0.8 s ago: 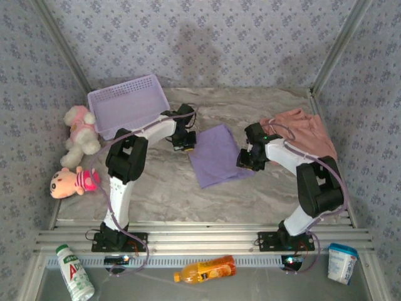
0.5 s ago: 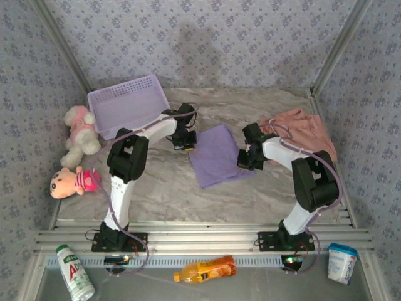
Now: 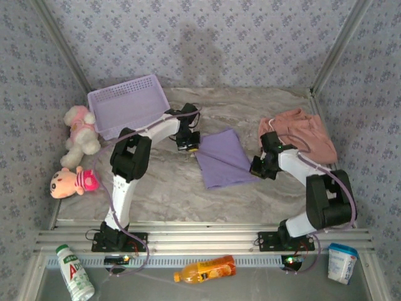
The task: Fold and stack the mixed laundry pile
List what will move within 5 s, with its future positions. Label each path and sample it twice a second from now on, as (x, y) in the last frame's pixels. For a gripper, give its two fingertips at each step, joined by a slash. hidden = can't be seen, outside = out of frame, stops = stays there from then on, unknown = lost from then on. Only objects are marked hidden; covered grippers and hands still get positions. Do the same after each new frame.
folded purple cloth: (224, 159) (222, 157) (216, 160) (216, 160) (216, 160) (215, 159) (214, 159) (215, 159) (219, 157) (231, 145) (250, 130)
robot's left gripper: (194, 150)/(194, 150) (197, 147)/(199, 147) (195, 136)/(207, 134) (192, 164)/(197, 164) (190, 180)/(194, 180) (187, 178)/(198, 178) (175, 153)/(187, 150) (189, 161)/(199, 159) (201, 163)/(201, 163) (211, 148)/(212, 148) (233, 126)/(234, 126)
robot's right gripper: (255, 174)/(255, 174) (249, 173)/(249, 174) (240, 167)/(251, 172) (245, 140)/(255, 146) (238, 135)/(239, 136) (237, 129)/(250, 136) (229, 151)/(244, 156) (228, 157)/(238, 160) (233, 157)/(233, 157) (244, 138)/(245, 139) (260, 129)/(261, 129)

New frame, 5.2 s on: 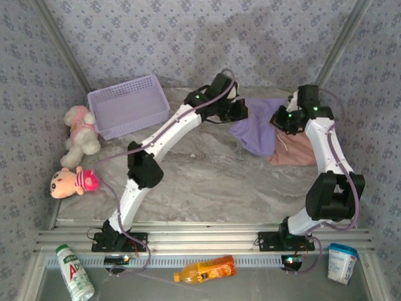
folded purple cloth: (260, 124) (276, 131) (292, 139) (295, 141) (296, 142) (296, 143) (296, 143) (294, 141) (290, 135) stops
robot's left gripper: (246, 117)/(247, 117) (268, 118)/(269, 118) (271, 144)/(278, 139) (243, 122)/(262, 115) (213, 127)/(233, 123) (158, 134)/(176, 123) (138, 142)/(155, 129) (138, 147)/(155, 134) (138, 151)/(155, 138) (122, 153)/(140, 141) (105, 165)/(127, 160)
robot's right gripper: (271, 123)/(272, 123) (305, 113)/(306, 114) (306, 125)/(310, 130) (307, 113)/(316, 119) (293, 137)/(297, 142) (290, 122)/(298, 131) (274, 111)/(283, 116) (280, 119)/(280, 119) (274, 105)/(275, 106) (267, 113)/(284, 120) (270, 154)/(288, 157)

